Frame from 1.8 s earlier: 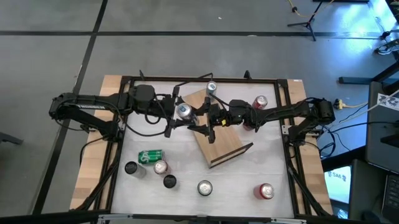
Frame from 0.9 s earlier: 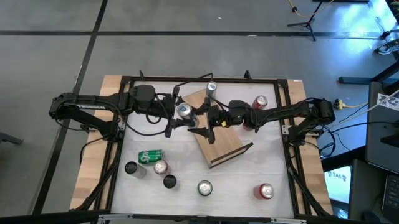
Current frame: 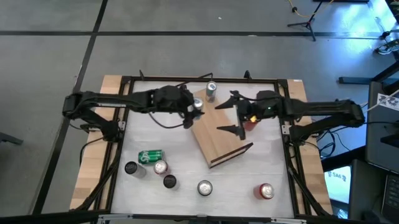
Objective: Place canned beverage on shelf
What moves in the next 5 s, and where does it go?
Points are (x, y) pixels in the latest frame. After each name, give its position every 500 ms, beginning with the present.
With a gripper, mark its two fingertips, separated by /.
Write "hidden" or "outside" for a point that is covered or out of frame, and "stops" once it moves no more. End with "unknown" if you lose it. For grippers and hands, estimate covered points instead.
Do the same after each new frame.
robot's left gripper: (202, 102)/(204, 111) (203, 97)/(207, 105) (201, 98)/(204, 105) (199, 94)/(203, 102) (199, 94)/(202, 102) (198, 94)/(203, 101) (195, 98)/(200, 104) (194, 99)/(199, 107) stops

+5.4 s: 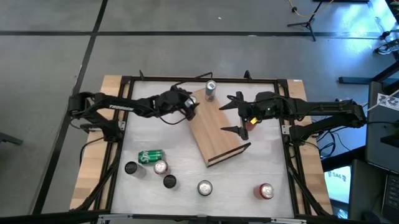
slim silver-blue can: (192, 105) (192, 105) (192, 105) (192, 105) (192, 105) (192, 105) (192, 105) (192, 102) (192, 97) stops
robot's left gripper: (192, 94)/(199, 103) (188, 86)/(195, 96) (172, 86)/(178, 97) (171, 93)/(176, 105) stops
robot's right gripper: (220, 128)/(219, 109) (219, 121)/(221, 103) (206, 109)/(209, 93) (190, 101)/(193, 87) (188, 105)/(192, 91) (188, 108)/(192, 94) (188, 106)/(191, 95) (189, 105)/(191, 96) (189, 96)/(191, 88) stops

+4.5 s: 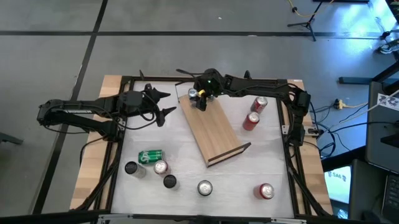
robot's right gripper: (190, 97)/(193, 89) (190, 98)/(193, 89) (190, 98)/(193, 89) (190, 98)/(193, 90) (190, 99)/(193, 88) (189, 96)/(193, 84) (199, 89)/(202, 76) (210, 89)/(213, 77) (210, 92)/(212, 80) (210, 92)/(212, 80) (211, 95)/(213, 84)

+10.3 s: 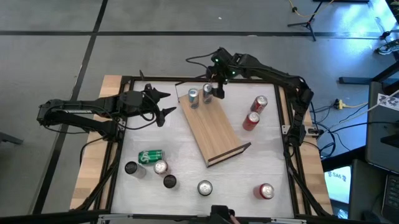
red soda can: (259, 105) (259, 105) (259, 105) (259, 105) (259, 105) (259, 105) (259, 105) (259, 105) (259, 103) (257, 98) (249, 93)
robot's right gripper: (208, 93)/(210, 79) (217, 99)/(217, 85) (238, 101)/(240, 86) (254, 100)/(258, 87) (260, 107)/(261, 94) (262, 111)/(263, 98) (259, 109)/(260, 96) (259, 109)/(260, 96) (259, 108)/(260, 97) (260, 99)/(261, 88) (251, 96)/(252, 83)

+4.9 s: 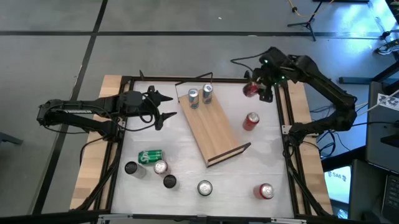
red soda can: (252, 88) (237, 114) (229, 133) (228, 138) (228, 140) stops
robot's right gripper: (255, 92)/(257, 79) (242, 118)/(240, 104) (233, 135)/(231, 122) (228, 140)/(227, 127) (230, 142)/(229, 130) stops

